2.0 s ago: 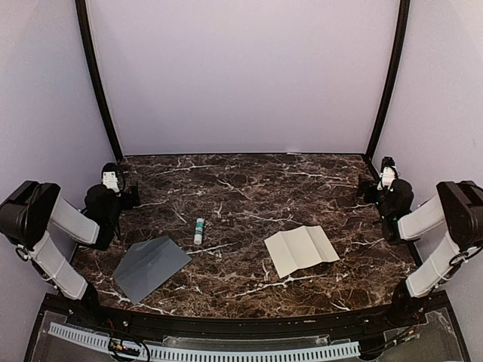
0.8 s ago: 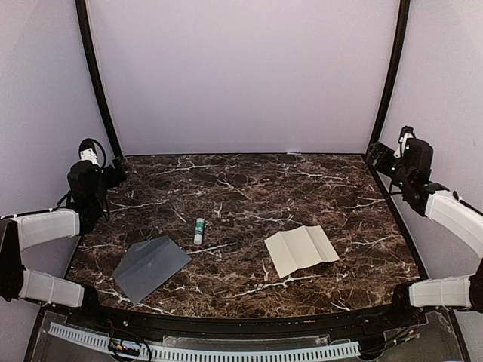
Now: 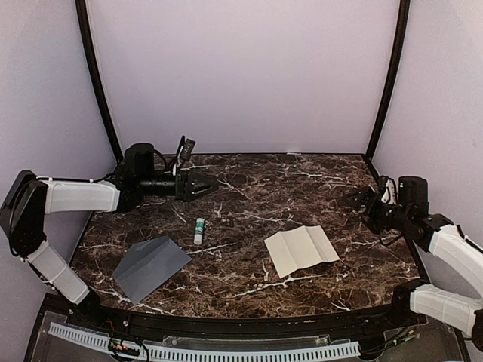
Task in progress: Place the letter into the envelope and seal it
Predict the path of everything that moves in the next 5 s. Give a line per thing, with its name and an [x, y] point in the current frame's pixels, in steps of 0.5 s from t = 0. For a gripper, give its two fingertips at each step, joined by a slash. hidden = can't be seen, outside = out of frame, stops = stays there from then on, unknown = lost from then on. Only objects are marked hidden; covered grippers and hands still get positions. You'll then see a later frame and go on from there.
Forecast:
cream paper letter: [300, 250] [300, 250] [300, 250] [301, 252] [306, 260] [299, 255] [282, 240] [277, 244] stops
robot's left gripper: [213, 184]/[217, 188] [271, 213]/[275, 217] [281, 233]/[288, 236] [281, 238]/[287, 242] [286, 246]/[286, 246] [282, 239]/[282, 239] [275, 222]/[275, 222] [267, 218]/[272, 226] [252, 216]/[261, 220] [259, 226]/[267, 227] [262, 229]/[270, 229]
robot's right gripper: [344, 197]/[358, 215] [347, 196]/[360, 213] [349, 198]/[362, 214] [350, 199]/[363, 215] [349, 202]/[362, 217] [343, 202]/[354, 216] [323, 210]/[332, 214] [306, 213]/[321, 212] [306, 218]/[322, 226] [300, 231]/[316, 239] [290, 246]/[306, 252]

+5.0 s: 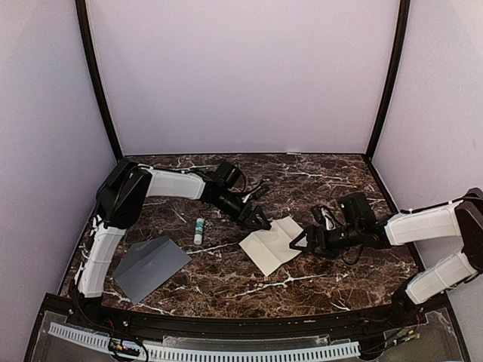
cream paper letter: [275, 244] [272, 244] [272, 244] [272, 242] [270, 233] [270, 231] [272, 233] stops
robot's left gripper: [261, 229]/[270, 229] [266, 233]/[273, 233] [270, 236]/[274, 236] [274, 235]/[274, 235] [271, 221]/[272, 221] [274, 224]/[274, 224] [274, 227]/[274, 227] [273, 230]/[273, 230] [273, 229]/[273, 229] [272, 229]/[272, 229] [264, 219]/[268, 226]
robot's right gripper: [291, 246]/[307, 252] [285, 246]/[301, 251] [284, 245]/[301, 250] [285, 238]/[301, 242] [296, 215]/[308, 210] [291, 225]/[299, 214] [284, 231]/[287, 225] [279, 231]/[282, 224] [279, 231]/[280, 229] [281, 228]/[281, 228] [283, 226]/[283, 226]

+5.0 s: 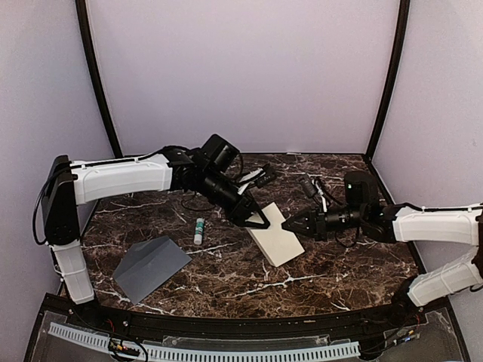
cream paper letter: [274, 235] [279, 217] [282, 194] [282, 190] [282, 186] [281, 189] [281, 190] [281, 194] [281, 192] [284, 189] [284, 188]
robot's left gripper: [264, 219]/[268, 226] [240, 194]/[256, 209] [242, 187]/[254, 193] [263, 192]/[273, 197] [273, 189]/[279, 193] [277, 190]/[280, 191] [279, 191]/[279, 191] [278, 197]/[278, 197] [279, 196]/[279, 196] [277, 189]/[280, 194] [274, 182]/[276, 184]
robot's right gripper: [283, 226]/[283, 226] [287, 213]/[287, 213] [292, 185]/[292, 185] [293, 179]/[293, 179] [294, 179]/[294, 179] [293, 182]/[293, 182] [293, 182]/[293, 182] [294, 195]/[294, 187] [283, 208]/[283, 207] [286, 206]/[286, 206] [287, 208]/[287, 207]

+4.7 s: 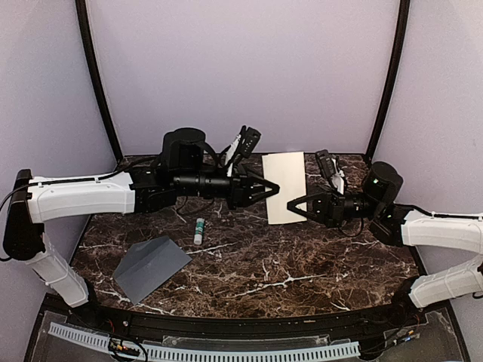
cream paper letter: [285, 188] [284, 188] [282, 188] [281, 188] [281, 188] [284, 180] [289, 174] [292, 172] [291, 176] [282, 183] [273, 189]
robot's left gripper: [275, 185]/[278, 190] [274, 180]/[275, 182] [273, 177]/[273, 177] [272, 178]/[272, 179] [271, 178]/[271, 178] [266, 187]/[270, 197] [273, 197]/[273, 197] [269, 194]/[273, 197] [187, 191]/[210, 197] [131, 219]/[157, 219] [124, 239]/[150, 235]
robot's right gripper: [288, 207]/[288, 207] [287, 208]/[287, 208] [288, 212]/[285, 208] [287, 195]/[282, 186] [283, 194]/[283, 193] [287, 185]/[287, 185] [288, 179]/[288, 179] [291, 179]/[291, 179] [290, 180]/[291, 180] [285, 190]/[285, 190] [274, 193]/[274, 193]

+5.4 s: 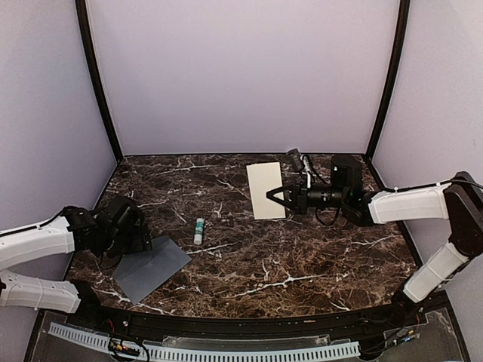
cream paper letter: [266, 191] [268, 193] [267, 195] [265, 198] [264, 198] [263, 198] [260, 192] [255, 189] [250, 189] [245, 206] [234, 214]
grey envelope: [149, 267] [156, 268] [167, 268] [174, 271] [186, 275] [190, 266] [192, 251] [199, 240] [208, 232] [219, 238] [227, 238]
white and green glue stick: [199, 231] [199, 231] [200, 231] [201, 231] [202, 230] [210, 228] hidden hidden hidden hidden hidden
robot's left gripper: [123, 246]/[149, 240] [130, 253]/[151, 247] [144, 249]/[153, 246] [151, 253]/[163, 248] [168, 261]/[172, 260] [176, 247]/[176, 247] [179, 232]/[179, 232] [187, 219]/[187, 219] [199, 211]/[200, 211] [212, 216]/[212, 216] [223, 215]/[223, 215]
robot's right gripper: [268, 195]/[268, 195] [270, 197]/[270, 197] [269, 198]/[269, 198] [267, 202]/[267, 202] [266, 202]/[266, 202] [265, 203]/[265, 203] [262, 197]/[262, 197] [258, 191]/[258, 191] [253, 194]/[253, 193] [250, 210]/[250, 210] [242, 215]/[242, 215]

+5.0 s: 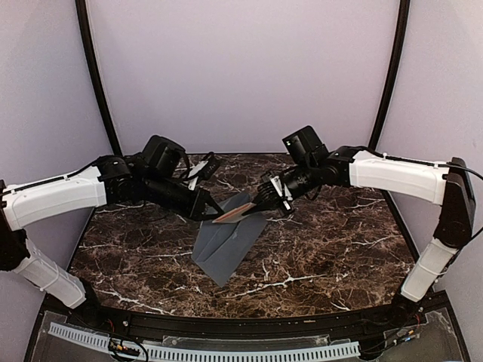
cream paper letter: [235, 213] [230, 221] [225, 228] [225, 229] [224, 231] [228, 234] [234, 234] [236, 228] [237, 224] [239, 222] [234, 216]
grey envelope: [227, 238] [229, 238] [226, 234] [225, 232] [225, 230] [229, 233] [234, 232] [237, 225] [240, 219] [241, 216] [238, 210]
robot's left gripper: [222, 215]/[222, 215] [227, 217]/[227, 217] [227, 218]/[227, 218] [228, 219]/[228, 219] [228, 214]/[228, 214] [228, 212]/[228, 212] [229, 213]/[230, 213] [231, 205]/[231, 205] [234, 199]/[234, 199] [237, 197]/[237, 197] [238, 196]/[238, 196]
robot's right gripper: [243, 215]/[243, 215] [237, 220]/[237, 220] [234, 225]/[234, 225] [231, 230]/[229, 227] [233, 236]/[226, 222] [239, 230]/[231, 209] [245, 229]/[240, 200] [247, 188]/[255, 179] [234, 212]/[237, 209] [229, 216]/[231, 214] [229, 219]/[230, 217]

